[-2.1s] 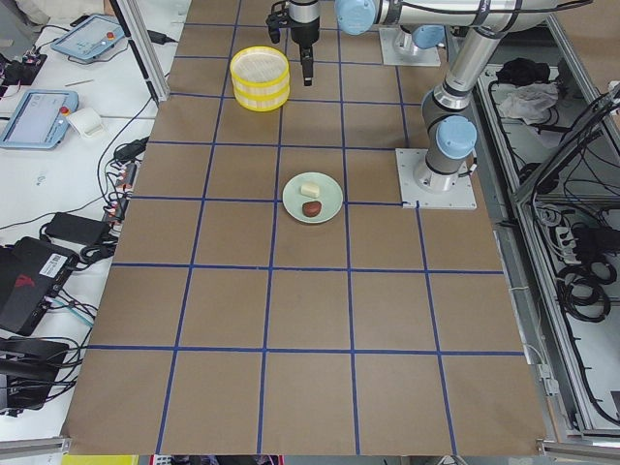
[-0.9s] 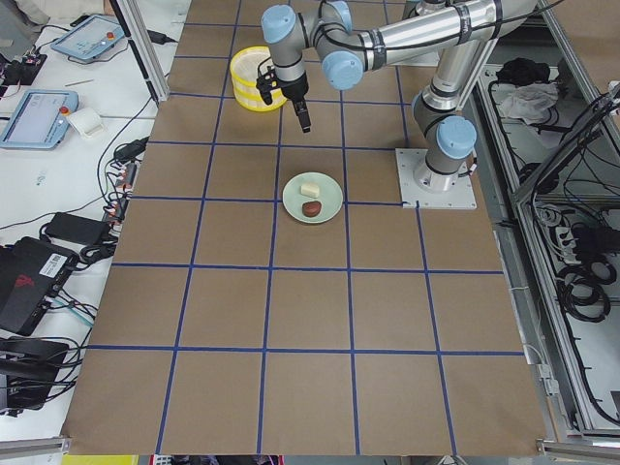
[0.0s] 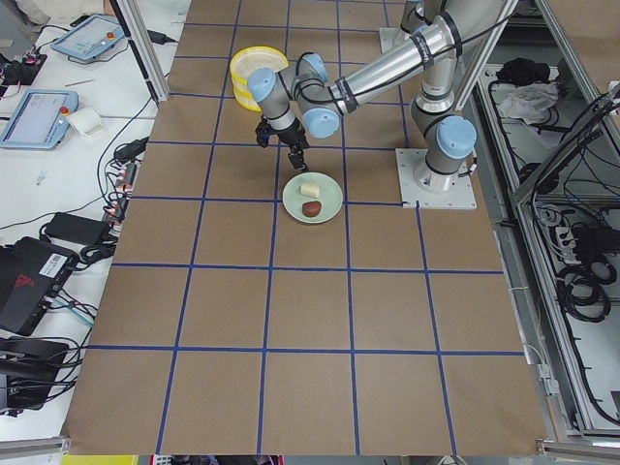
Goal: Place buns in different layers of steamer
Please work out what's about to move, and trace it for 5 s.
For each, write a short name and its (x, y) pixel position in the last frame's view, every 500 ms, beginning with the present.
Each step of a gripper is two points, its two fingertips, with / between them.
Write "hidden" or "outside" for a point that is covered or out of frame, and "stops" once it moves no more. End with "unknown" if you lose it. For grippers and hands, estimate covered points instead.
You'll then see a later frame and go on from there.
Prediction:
white bun: (310, 190) (310, 190) (310, 190) (310, 190) (310, 189) (305, 184) (291, 170) (276, 152) (262, 115) (259, 94) (259, 83)
yellow steamer layer: (260, 71) (260, 71) (260, 71) (260, 71) (260, 71) (261, 61) (263, 35) (266, 12) (269, 4) stops
robot's left gripper: (306, 171)/(307, 150) (302, 182)/(307, 161) (304, 190)/(309, 170) (305, 195)/(310, 175) (306, 196)/(310, 179) (308, 196)/(310, 186) (299, 185)/(300, 182) (275, 154)/(276, 152) (260, 111)/(260, 109) (256, 84)/(256, 82) (258, 74)/(258, 72)
robot's right gripper: outside (273, 11)/outside (261, 44)/(264, 32) (260, 56)/(262, 44) (260, 56)/(261, 50) (261, 52)/(261, 51) (260, 23)/(260, 22) outside stops

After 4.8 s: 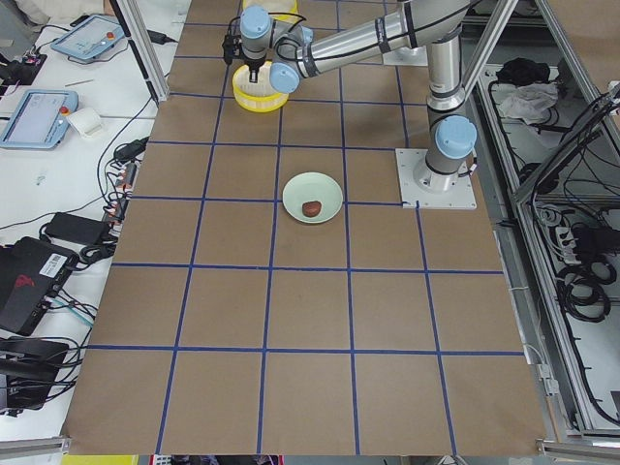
yellow steamer layer: (270, 7) (270, 9) (270, 10) (270, 10) (269, 11) (265, 27) (261, 47) (257, 64) (258, 67) stops
robot's left gripper: (255, 77)/(255, 75) (261, 73)/(261, 71) (261, 82)/(261, 74) (261, 85)/(260, 66) (259, 82)/(258, 60) (259, 80)/(257, 57) (271, 104)/(271, 81) (292, 134)/(288, 113) (314, 171)/(310, 148) (316, 191)/(312, 169) (310, 207)/(308, 185)
robot's right gripper: outside outside outside outside outside (264, 2)/(264, 1) (264, 30)/(264, 29) (263, 47)/(263, 45) (265, 52)/(265, 51) stops

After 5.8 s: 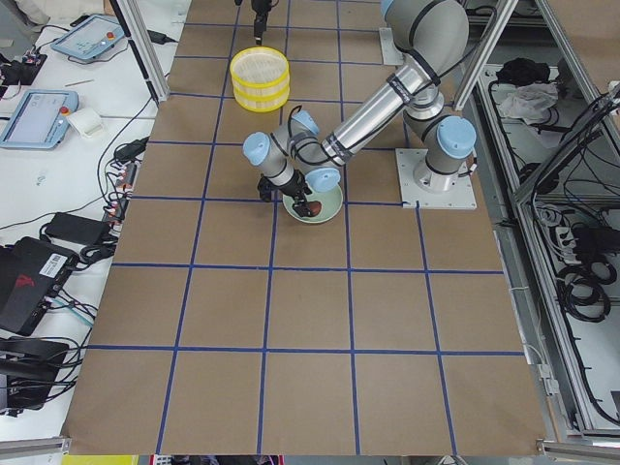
brown bun: (311, 208) (312, 207) (309, 203) (300, 192) (281, 144) (263, 97) (253, 65) (257, 57) (257, 61) (257, 70) (257, 72)
robot's left gripper: (312, 215)/(310, 194) (313, 214)/(312, 198) (313, 211)/(312, 201) (301, 196)/(300, 194) (269, 150)/(269, 147) (253, 95)/(253, 92) (255, 62)/(255, 59) (257, 56)/(257, 53) (258, 64)/(258, 54) (259, 66)/(256, 43) (259, 68)/(256, 46)
robot's right gripper: (260, 46)/(264, 33) (274, 1)/outside outside outside outside outside outside stops

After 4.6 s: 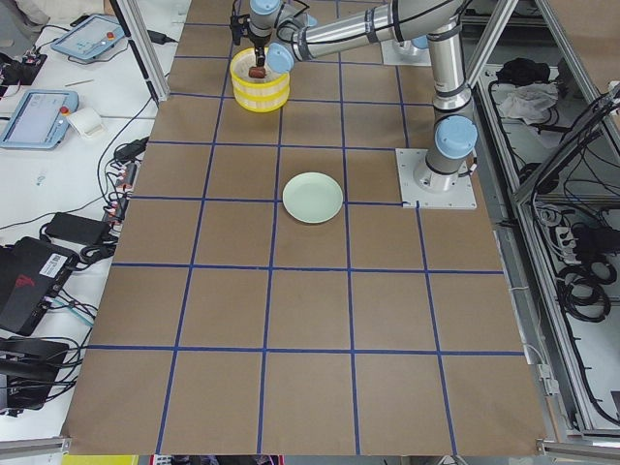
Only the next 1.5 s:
robot's left gripper: (258, 64)/(255, 41) (259, 72)/(258, 50) (273, 83)/(270, 62) (295, 85)/(292, 67)

